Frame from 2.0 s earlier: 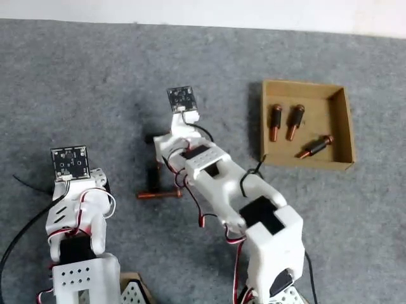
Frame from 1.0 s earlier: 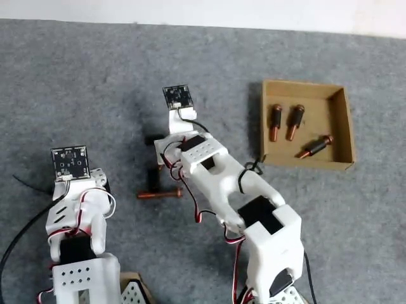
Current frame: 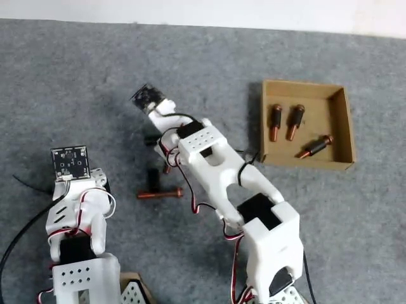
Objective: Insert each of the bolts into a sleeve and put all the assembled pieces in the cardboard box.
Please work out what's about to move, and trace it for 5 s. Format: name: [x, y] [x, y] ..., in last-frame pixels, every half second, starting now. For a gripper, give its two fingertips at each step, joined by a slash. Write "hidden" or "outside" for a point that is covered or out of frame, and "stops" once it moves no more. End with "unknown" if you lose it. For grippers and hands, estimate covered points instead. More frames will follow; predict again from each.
black sleeve: [156, 139] hidden hidden hidden hidden hidden hidden hidden hidden [197, 71] [217, 119]
right gripper: [167, 148]/[178, 137] [160, 144]/[168, 132] [155, 141]/[161, 127] [151, 143]/[157, 128] [150, 147]/[156, 133] [153, 145]/[158, 133] [155, 138]/[161, 128] [163, 115]/[171, 107] [178, 80]/[188, 73] [194, 78]/[206, 72] [213, 127]/[226, 120]

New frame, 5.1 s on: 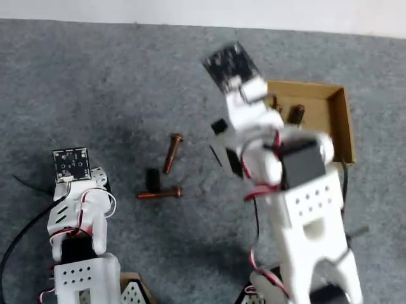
black sleeve: [221, 129] [226, 171] [234, 177] [240, 169] [249, 165] [253, 161] stops
left gripper: [88, 179]/[93, 179] [88, 179]/[94, 179] [95, 179]/[100, 179] [101, 180]/[107, 181] stops
right gripper: [217, 136]/[230, 129] [221, 176]/[233, 170] [229, 182]/[241, 178] [234, 175]/[246, 170] [243, 169]/[255, 166] [247, 165]/[260, 162] stops

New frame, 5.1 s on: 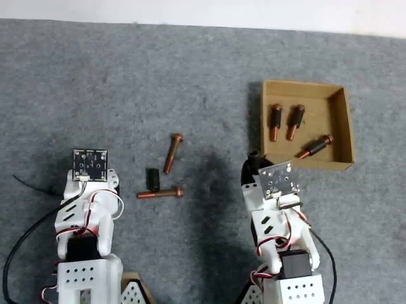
copper bolt with black sleeve: [316, 146] [316, 146] [316, 146] [316, 146] [316, 146] [312, 143] [307, 139] [303, 134] stops
left gripper: [101, 180]/[107, 181] [101, 180]/[107, 181] [101, 180]/[107, 181] [101, 180]/[107, 181] [101, 180]/[107, 181] [104, 180]/[110, 181] [109, 179]/[114, 181] [113, 179]/[119, 181] [113, 179]/[119, 181] [117, 175]/[122, 176] [135, 163]/[141, 164]

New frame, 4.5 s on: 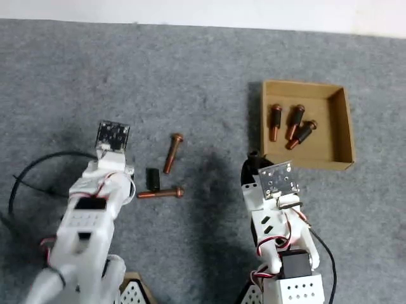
copper bolt: [173, 153] [173, 153] [173, 153] [175, 151] [178, 149] [181, 147] stops
left gripper: [117, 175]/[122, 176] [135, 163]/[141, 164] [154, 151]/[161, 152] [164, 144]/[172, 146] [169, 142]/[178, 143] [173, 140]/[184, 141] [173, 140]/[187, 141] [176, 145]/[192, 146] [179, 147]/[195, 148] [175, 145]/[192, 146] [175, 145]/[192, 146]

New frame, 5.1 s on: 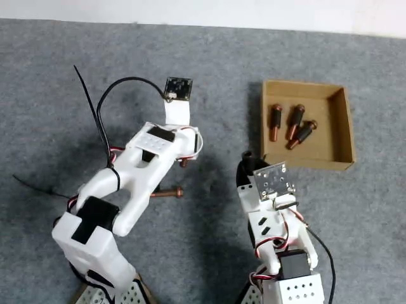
copper bolt: [184, 148] [184, 148] [184, 148] [184, 148] [184, 148] [184, 147] [183, 146] [179, 143] [174, 136] [186, 134] [184, 132]
left gripper: [176, 146]/[193, 147] [176, 147]/[193, 149] [178, 143]/[194, 145] [180, 141]/[195, 143] [179, 139]/[193, 140] [179, 138]/[191, 138] [179, 136]/[187, 137] [175, 133]/[183, 133] [170, 126]/[179, 126] [182, 126]/[191, 127] [178, 122]/[189, 122]

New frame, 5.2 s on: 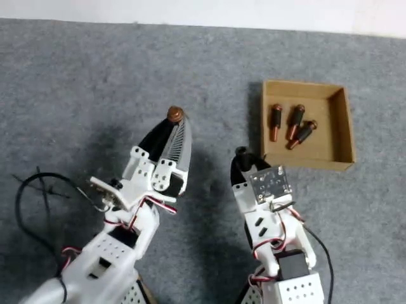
black sleeve: [244, 158] [239, 160] [233, 161] [232, 162] [230, 162] [230, 162] [222, 166] [212, 167] [206, 166] [202, 168] [201, 165]
copper bolt: [180, 130] [209, 146] [219, 152] [209, 147] [188, 137] [191, 144] [193, 147] [194, 148] [194, 148] [191, 146] [183, 141]
left gripper: [173, 119]/[184, 118] [201, 133]/[212, 134] [209, 140]/[221, 142] [198, 136]/[211, 137] [176, 128]/[190, 127] [180, 133]/[194, 134] [182, 135]/[196, 135] [182, 135]/[195, 135] [182, 135]/[195, 135] [178, 133]/[192, 133] [171, 130]/[184, 128]
right gripper: [236, 160]/[250, 156] [231, 162]/[245, 157] [225, 164]/[239, 158] [224, 164]/[238, 159] [222, 165]/[236, 160] [222, 165]/[236, 160] [214, 169]/[228, 162] [204, 171]/[217, 163] [198, 170]/[212, 161] [194, 171]/[208, 162] [193, 168]/[207, 159]

